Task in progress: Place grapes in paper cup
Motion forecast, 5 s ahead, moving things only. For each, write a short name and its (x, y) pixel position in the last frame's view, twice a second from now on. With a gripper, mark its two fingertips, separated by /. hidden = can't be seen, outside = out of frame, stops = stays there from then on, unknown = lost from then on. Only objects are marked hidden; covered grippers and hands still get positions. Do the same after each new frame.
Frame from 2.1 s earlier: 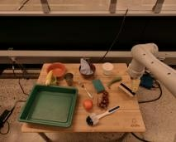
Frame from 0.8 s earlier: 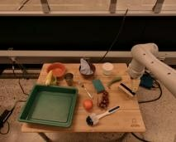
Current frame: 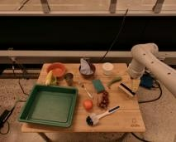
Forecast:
robot's right gripper: (132, 92)/(124, 77) (132, 92)/(124, 77) (127, 99)/(119, 83) (124, 104)/(116, 88) (117, 107)/(109, 90) (112, 107)/(104, 92) (111, 108)/(103, 94) (108, 104)/(105, 99) (109, 104)/(106, 99) stops

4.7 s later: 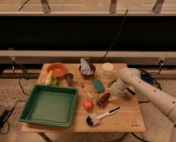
robot's right gripper: (109, 104)/(107, 100) (109, 104)/(107, 100) (109, 104)/(107, 100) (112, 108)/(105, 95) (113, 109)/(104, 94) (114, 108)/(105, 93) (114, 104)/(105, 89) (113, 105)/(104, 90) (110, 103)/(105, 94) (108, 99)/(107, 98) (110, 96)/(109, 95)

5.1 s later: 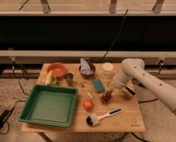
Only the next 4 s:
bunch of red grapes: (106, 98) (112, 86) (115, 78) (115, 73) (114, 68) (114, 63) (112, 63) (110, 62) (110, 63)
robot's right gripper: (110, 94)/(110, 93) (114, 84)/(114, 83) (117, 77)/(117, 76) (117, 77)/(117, 76) (117, 67)/(117, 66) (116, 60)/(115, 59) (114, 60)/(113, 59) (113, 60)/(112, 59) (113, 65)/(109, 56)

